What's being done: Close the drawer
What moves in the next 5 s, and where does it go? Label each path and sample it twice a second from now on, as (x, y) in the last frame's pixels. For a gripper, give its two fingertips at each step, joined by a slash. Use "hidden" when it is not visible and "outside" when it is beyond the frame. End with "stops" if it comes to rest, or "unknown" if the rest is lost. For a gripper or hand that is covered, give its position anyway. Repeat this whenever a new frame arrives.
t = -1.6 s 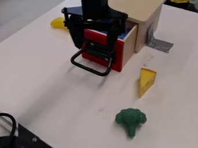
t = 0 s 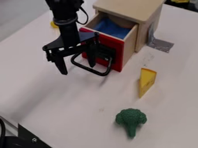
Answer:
wooden drawer with red front: (110, 41) (110, 41) (110, 41) (110, 38) (110, 37) (112, 37) (112, 37) (112, 37) (112, 37) (112, 36) (114, 34)
black robot gripper: (65, 74)/(93, 67) (65, 78)/(90, 68) (66, 82)/(88, 72) (66, 78)/(87, 68) (67, 77)/(87, 66) (69, 72)/(92, 61) (73, 69)/(96, 58) (77, 67)/(100, 56) (80, 66)/(103, 55) (84, 64)/(106, 54) (87, 61)/(108, 51)

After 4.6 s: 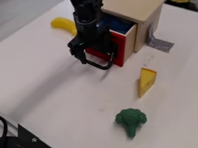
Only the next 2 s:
wooden drawer with red front: (112, 36) (115, 34) (117, 30) (120, 27) (122, 25)
black robot gripper: (84, 64)/(106, 54) (87, 60)/(109, 50) (91, 56)/(112, 46) (94, 52)/(115, 42) (95, 49)/(115, 40)

